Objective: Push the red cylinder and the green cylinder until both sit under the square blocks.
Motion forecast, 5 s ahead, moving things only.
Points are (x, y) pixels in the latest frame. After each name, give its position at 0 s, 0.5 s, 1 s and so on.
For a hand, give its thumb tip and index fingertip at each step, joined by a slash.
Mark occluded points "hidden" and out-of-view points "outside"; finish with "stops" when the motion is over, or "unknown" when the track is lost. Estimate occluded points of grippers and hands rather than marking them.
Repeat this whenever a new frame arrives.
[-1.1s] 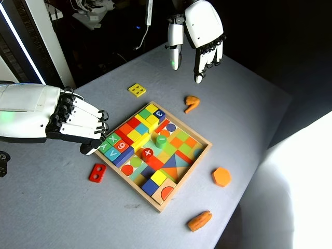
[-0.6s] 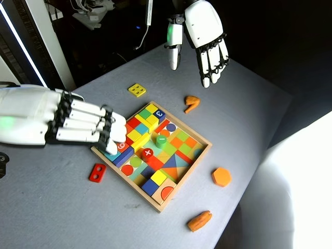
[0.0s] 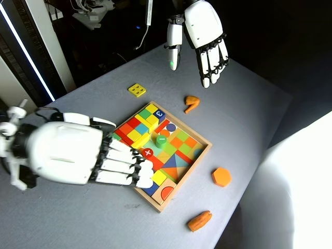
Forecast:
left robot hand: (116, 126)/(141, 157) (134, 114)/(161, 146) (135, 115)/(160, 147) (134, 119)/(157, 150) (135, 122)/(157, 153) (133, 124)/(155, 154) (119, 129)/(140, 159) (111, 135)/(131, 165) (109, 135)/(129, 165) (108, 133)/(128, 164) (110, 131)/(131, 162)

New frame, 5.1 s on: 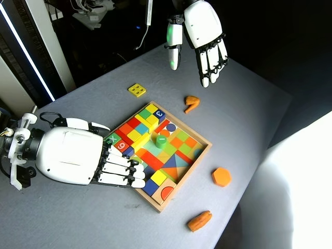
left robot hand: (110, 130)/(131, 162) (127, 117)/(153, 149) (147, 109)/(172, 136) (150, 106)/(172, 133) (151, 107)/(172, 135) (148, 109)/(169, 138) (138, 119)/(159, 151) (130, 122)/(151, 154) (123, 122)/(144, 154) (114, 121)/(135, 154) (98, 119)/(123, 155)

